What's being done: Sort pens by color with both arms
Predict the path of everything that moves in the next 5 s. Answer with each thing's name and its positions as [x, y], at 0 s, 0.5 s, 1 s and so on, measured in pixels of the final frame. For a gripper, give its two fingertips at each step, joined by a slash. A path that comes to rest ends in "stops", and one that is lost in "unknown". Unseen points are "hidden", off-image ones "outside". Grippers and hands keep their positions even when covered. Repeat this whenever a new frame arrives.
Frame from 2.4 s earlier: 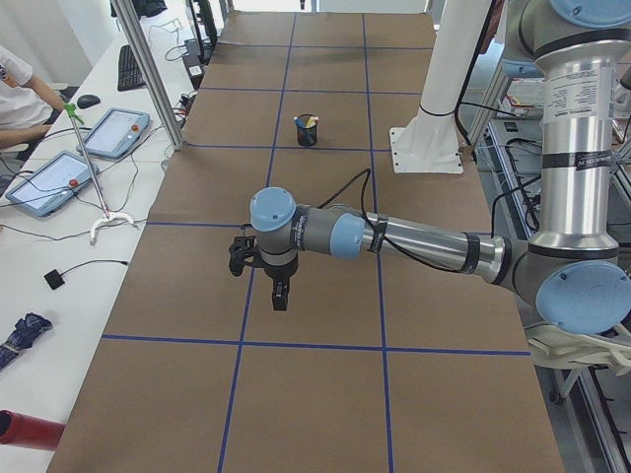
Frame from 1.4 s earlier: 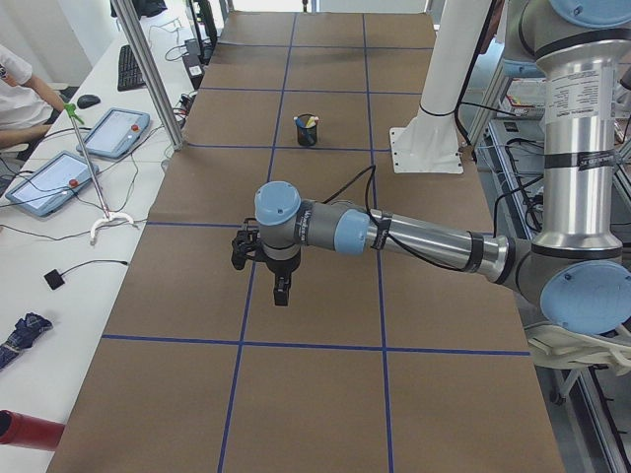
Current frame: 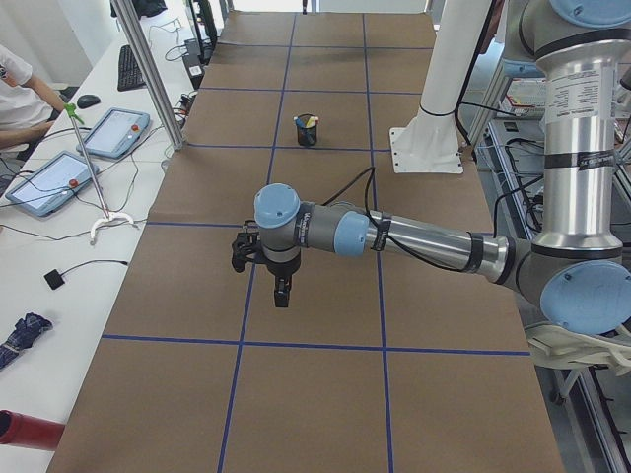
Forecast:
robot's left gripper: [284, 303]/[288, 271] [284, 305]/[288, 273] [280, 301]/[286, 269] [276, 295]/[283, 264] [279, 292]/[285, 260] [284, 289]/[287, 257] stops
robot's right gripper: [305, 14]/[305, 6] [304, 16]/[304, 8] [303, 19]/[303, 11] [302, 25]/[301, 18] [294, 40]/[294, 34] [289, 68]/[292, 62] [288, 87]/[292, 80] [288, 110]/[292, 102] [294, 120]/[296, 112] [294, 123]/[295, 116] [294, 123]/[295, 118]

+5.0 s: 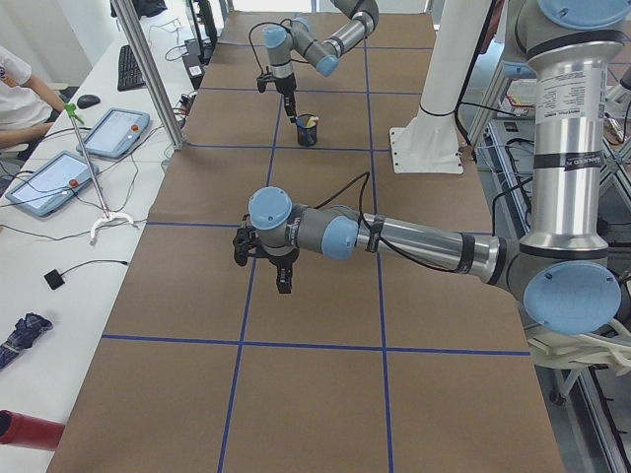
blue pen: [303, 128] [303, 128] [302, 128] [302, 127] [288, 108] [273, 87] [257, 69] [240, 74] [243, 84] [246, 95] [250, 103]
robot's left gripper: [288, 287]/[289, 256] [288, 287]/[289, 256] [288, 286]/[290, 255] [289, 286]/[290, 255] [289, 286]/[290, 255] [288, 286]/[290, 254] [285, 282]/[288, 251] [282, 278]/[286, 247] [278, 278]/[284, 247] stops
robot's right gripper: [294, 123]/[295, 118] [294, 124]/[295, 119] [296, 123]/[296, 119] [295, 121]/[295, 118] [290, 104]/[290, 102] [277, 75]/[277, 74] [258, 57]/[258, 54] [243, 64]/[244, 61] [246, 77]/[247, 74] [253, 89]/[253, 86] [256, 98]/[256, 95]

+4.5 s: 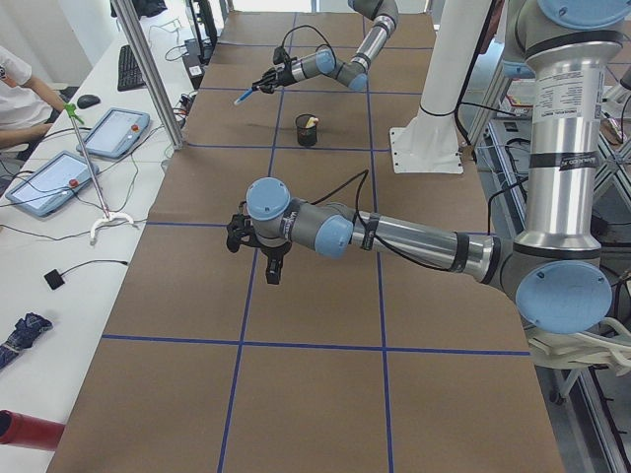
blue pen: [246, 95] [250, 103] [254, 111] [259, 120] stops
robot's left gripper: [276, 278]/[282, 247] [276, 277]/[281, 246] [276, 276]/[281, 245] [276, 274]/[281, 244] [272, 265]/[276, 235] [267, 216]/[264, 189] [289, 164]/[280, 142] [317, 137]/[302, 119] [328, 132]/[311, 118] [322, 126]/[306, 115] [317, 126]/[302, 115]
robot's right gripper: [253, 89]/[253, 86] [256, 98]/[256, 95] [259, 102]/[260, 99] [261, 104]/[261, 98] [265, 100]/[266, 87] [269, 86]/[269, 75] [269, 64]/[271, 56] [277, 44]/[281, 39] [280, 42]/[284, 38] [282, 39]/[287, 35] [288, 36]/[292, 30]

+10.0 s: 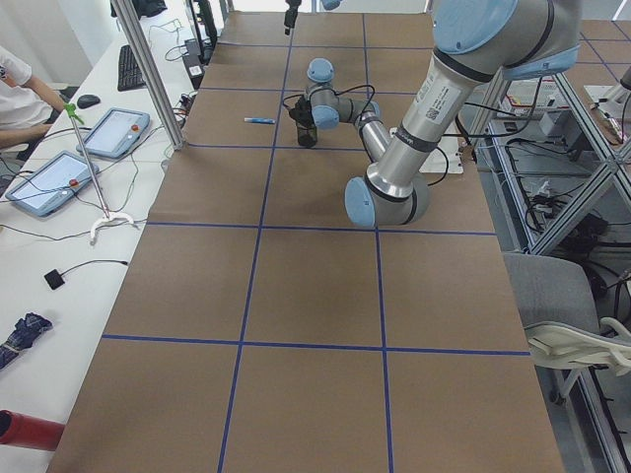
red and white marker: hidden hidden [299, 118] [282, 104] [261, 102] [248, 110] [245, 118] [250, 125] [256, 132] [256, 135] [256, 137]
robot's left gripper: [311, 127]/[307, 124] [309, 125]/[306, 122] [308, 111]/[304, 109] [290, 97]/[286, 94] [266, 99]/[262, 96] [253, 107]/[250, 103] [252, 114]/[250, 111] [256, 119]/[253, 115] [261, 121]/[251, 107] [264, 107]/[254, 88] [275, 112]/[265, 94]

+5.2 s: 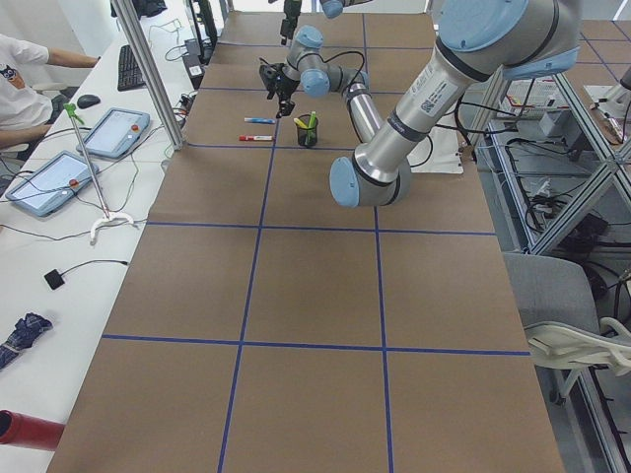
robot's left gripper: [277, 118]/[269, 100] [276, 136]/[270, 118] [271, 153]/[267, 135] [266, 175]/[263, 155] stops
robot's right gripper: [284, 45]/[290, 40] [296, 64]/[301, 60] [308, 87]/[315, 84] [313, 103]/[322, 101] [310, 110]/[319, 108] [306, 112]/[316, 111] stops

